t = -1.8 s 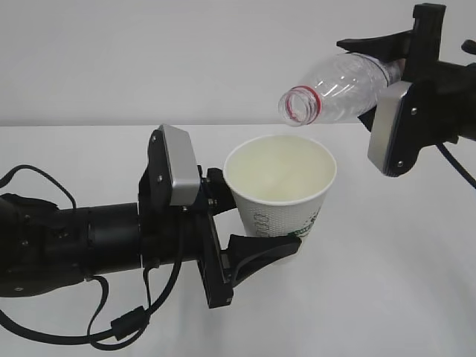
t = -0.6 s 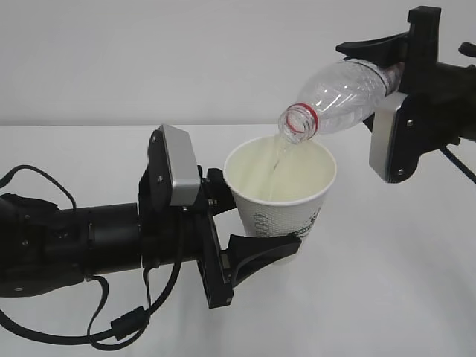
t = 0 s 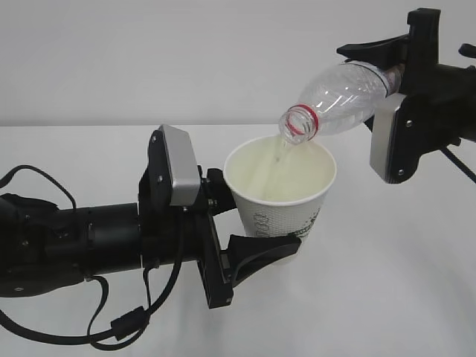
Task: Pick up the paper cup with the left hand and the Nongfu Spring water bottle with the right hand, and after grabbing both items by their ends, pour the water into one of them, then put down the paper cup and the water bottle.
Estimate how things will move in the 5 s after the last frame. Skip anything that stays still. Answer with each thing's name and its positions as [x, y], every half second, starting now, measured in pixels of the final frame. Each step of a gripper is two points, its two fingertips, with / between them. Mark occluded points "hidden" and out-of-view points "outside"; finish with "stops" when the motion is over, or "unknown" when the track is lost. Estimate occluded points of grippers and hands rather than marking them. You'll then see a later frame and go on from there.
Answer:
white paper cup: [280, 197] [280, 197] [280, 203] [280, 208] stops
robot's left gripper: [280, 202]/[298, 244] [280, 202]/[298, 244] [277, 213]/[294, 255] stops

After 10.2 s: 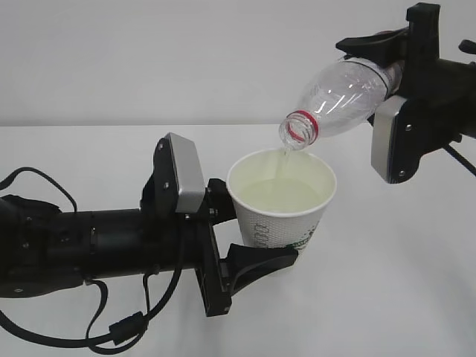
white paper cup: [280, 208] [280, 208] [280, 208] [280, 208] [280, 208] [280, 208] [280, 208] [280, 208] [276, 200] [258, 186] [216, 162]
clear water bottle with red label: [353, 92] [353, 92] [356, 82] [359, 71] [362, 58] [367, 54] [370, 53] [375, 52] [376, 53] stops
robot's left gripper: [278, 214]/[295, 256] [279, 214]/[296, 256] [279, 214]/[296, 256] [279, 214]/[296, 256] [279, 214]/[296, 256] [279, 214]/[296, 256] [279, 214]/[296, 256] [279, 214]/[296, 256] [279, 214]/[296, 256] [263, 190]/[286, 221] [243, 174]/[268, 199]
robot's right gripper: [339, 85]/[340, 46] [339, 85]/[340, 46] [336, 86]/[343, 45] [333, 87]/[346, 45] [330, 86]/[348, 46] [327, 83]/[351, 49] [326, 78]/[352, 55] [326, 75]/[352, 58] [326, 74]/[352, 59] [327, 78]/[354, 63] [328, 79]/[354, 64]

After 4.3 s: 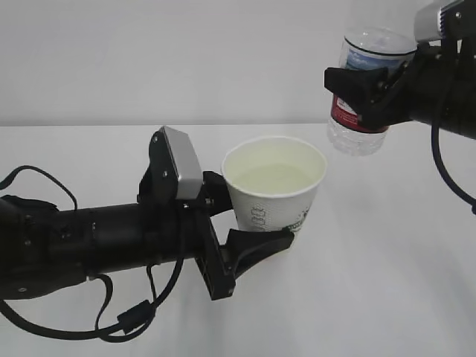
white paper cup: [273, 194] [231, 171] [190, 147] [148, 124] [97, 111] [54, 105] [26, 104] [23, 119] [27, 148] [32, 152] [36, 146]
clear water bottle with red label: [376, 54] [378, 55] [380, 55] [381, 56] [382, 56] [382, 55] [383, 55] [383, 57] [385, 62] stops
robot's left gripper: [273, 203]/[292, 240] [251, 178]/[276, 205] [210, 155]/[235, 174] [155, 134]/[181, 147] [105, 122]/[133, 129] [62, 116]/[92, 121] [31, 114]/[62, 116] [33, 127]/[63, 129] [35, 165]/[64, 165] [35, 163]/[65, 162] [43, 154]/[71, 154]
robot's right gripper: [327, 77]/[354, 62] [327, 78]/[354, 63] [328, 79]/[354, 64] [332, 80]/[360, 66] [333, 80]/[360, 66] [334, 78]/[361, 65] [334, 78]/[361, 65] [334, 79]/[362, 66] [338, 85]/[365, 72] stops

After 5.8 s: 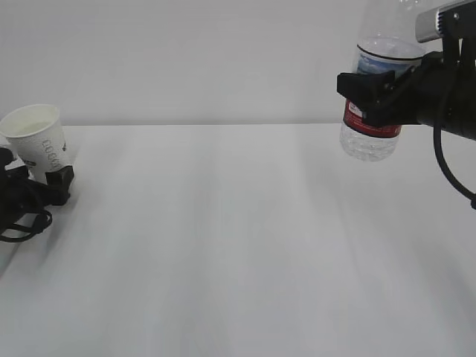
clear water bottle with red label: [387, 60] [388, 62] [394, 68] [399, 73] [404, 80] [403, 94] [399, 104] [384, 100] [371, 107] stops
robot's left gripper: [39, 170]/[78, 169] [10, 171]/[53, 171] outside/[17, 147] outside outside outside outside outside outside stops
robot's right gripper: [340, 83]/[368, 71] [340, 85]/[368, 73] [344, 92]/[372, 80] [357, 84]/[388, 74] [361, 106]/[391, 96] [366, 113]/[397, 105] [368, 114]/[398, 108] [355, 108]/[383, 102] [345, 117]/[371, 112] [341, 120]/[373, 114] [342, 127]/[380, 120]

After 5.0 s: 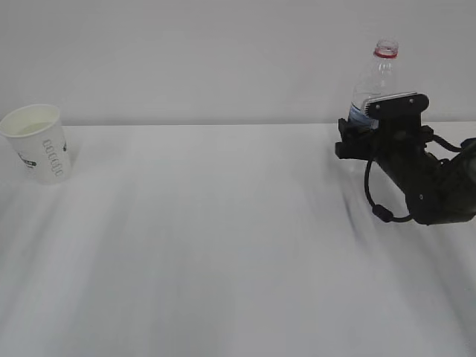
robot's right gripper: [341, 125]/[379, 118] [352, 123]/[392, 115] [371, 123]/[414, 114] [388, 95]/[436, 86] [415, 60]/[466, 51] [436, 54]/outside outside outside outside outside outside

